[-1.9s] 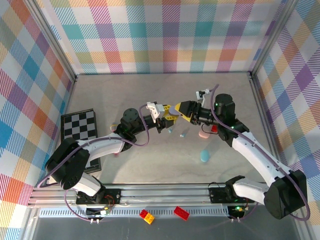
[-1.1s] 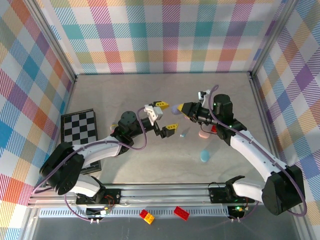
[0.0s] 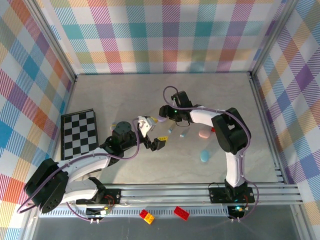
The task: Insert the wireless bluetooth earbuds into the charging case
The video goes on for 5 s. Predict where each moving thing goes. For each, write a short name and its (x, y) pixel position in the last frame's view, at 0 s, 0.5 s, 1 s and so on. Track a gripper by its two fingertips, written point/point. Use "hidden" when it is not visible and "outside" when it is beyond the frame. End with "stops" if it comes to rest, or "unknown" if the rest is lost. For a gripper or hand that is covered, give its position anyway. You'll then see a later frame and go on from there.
blue charging case: (205, 155) (205, 155) hidden hidden hidden (180, 139) (174, 137) stops
robot's left gripper: (158, 122)/(168, 137) (159, 124)/(168, 138) (163, 123)/(172, 138) (164, 123)/(172, 137) (164, 123)/(172, 137) (169, 126)/(174, 142) (172, 135)/(172, 148) (173, 137)/(173, 146) stops
robot's right gripper: (161, 113)/(169, 116) (187, 123)/(201, 123) (201, 155)/(216, 156) (200, 158)/(209, 159) (198, 155)/(204, 155) (180, 144)/(184, 140) (176, 144)/(178, 139) stops

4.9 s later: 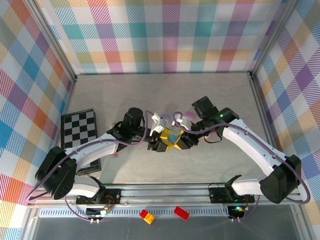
blue charging case: (173, 138) (173, 137) (174, 137) (173, 132) (168, 122) (164, 114) (163, 110) stops
robot's left gripper: (174, 138)/(173, 146) (174, 140)/(173, 145) (174, 137)/(174, 143) (174, 137)/(174, 143) (164, 122)/(166, 127) (162, 115)/(164, 121) (162, 113)/(164, 118) (161, 113)/(163, 118) stops
robot's right gripper: (176, 145)/(177, 140) (176, 146)/(177, 141) (178, 141)/(182, 133) (181, 133)/(187, 125) (188, 123)/(196, 121) (185, 130)/(192, 135) (183, 133)/(186, 136) (181, 133)/(184, 135) (181, 133)/(183, 134) (181, 133)/(183, 134) (188, 132)/(190, 133)

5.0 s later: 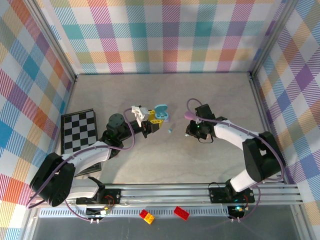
blue charging case: (161, 112) (167, 114) (169, 114) (170, 115) (170, 116) (161, 112) (151, 108) stops
blue earbud: (187, 134) (183, 123) hidden hidden hidden hidden (151, 110) stops
robot's left gripper: (159, 114)/(162, 119) (165, 116)/(168, 121) (168, 117)/(171, 122) (168, 118)/(172, 123) (169, 118)/(172, 123) (165, 115)/(168, 119) (149, 110)/(153, 114) (144, 109)/(148, 114) (144, 111)/(149, 115) (146, 111)/(150, 115) (146, 112)/(151, 116)
robot's right gripper: (188, 132)/(190, 133) (187, 120)/(189, 121) (174, 114)/(177, 114) (170, 115)/(172, 115) (168, 116)/(171, 116) (172, 117)/(179, 117) (172, 126)/(179, 126) (163, 124)/(169, 124) (164, 130)/(170, 130) (166, 136)/(172, 136) (161, 129)/(167, 129)

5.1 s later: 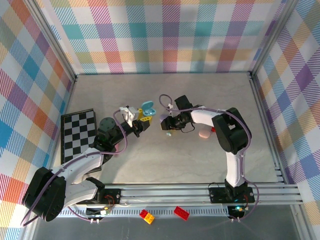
blue charging case: (149, 109) (149, 107) (149, 107) (150, 108) (151, 109) (155, 110) (160, 113) (162, 114) stops
blue earbud: (151, 112) (151, 111) (151, 111) (152, 112) (153, 112) (157, 114) (163, 116) (164, 118) stops
blue earbud: (169, 134) (169, 136) (169, 138) (169, 139) (171, 135) (173, 125) (171, 119) hidden hidden hidden hidden
robot's left gripper: (146, 112)/(151, 116) (147, 111)/(151, 115) (147, 111)/(151, 115) (147, 111)/(152, 115) (148, 111)/(152, 116) (153, 114)/(157, 118) (159, 115)/(162, 119) (161, 117)/(164, 122) stops
robot's right gripper: (161, 129)/(167, 129) (164, 134)/(168, 133) (166, 136)/(169, 135) (167, 138)/(170, 137) (170, 138)/(172, 137) (176, 120)/(179, 119) (169, 114)/(171, 112) (168, 115)/(170, 113) stops

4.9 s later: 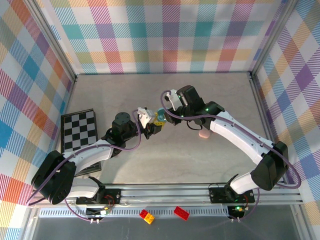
blue charging case: (162, 115) (162, 115) (163, 115) (163, 113) (163, 113) (163, 114) (162, 109) (162, 107) (165, 109) (174, 128) (177, 134)
robot's left gripper: (161, 117)/(164, 122) (161, 117)/(164, 122) (162, 117)/(164, 122) (162, 115)/(165, 120) (162, 115)/(165, 120) (162, 115)/(165, 120) (161, 110)/(164, 114) (161, 107)/(164, 112) (156, 107)/(166, 121) (153, 121)/(162, 137) (152, 123)/(160, 139)
robot's right gripper: (166, 115)/(168, 114) (165, 116)/(168, 114) (166, 117)/(169, 114) (167, 118)/(174, 113) (163, 106)/(170, 103) (164, 112)/(168, 110) (168, 108)/(172, 111) (163, 105)/(164, 108) (167, 107)/(168, 109) (175, 125)/(177, 127) (176, 129)/(182, 133)

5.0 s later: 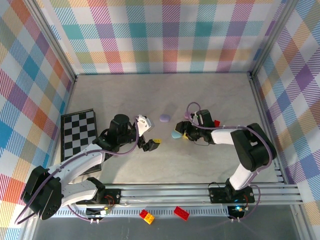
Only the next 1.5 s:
robot's left gripper: (152, 123)/(160, 139) (118, 116)/(135, 123) (103, 125)/(121, 126) (100, 115)/(117, 114)
robot's right gripper: (176, 129)/(182, 133) (193, 112)/(209, 114) (214, 122)/(232, 123) (211, 116)/(227, 117)

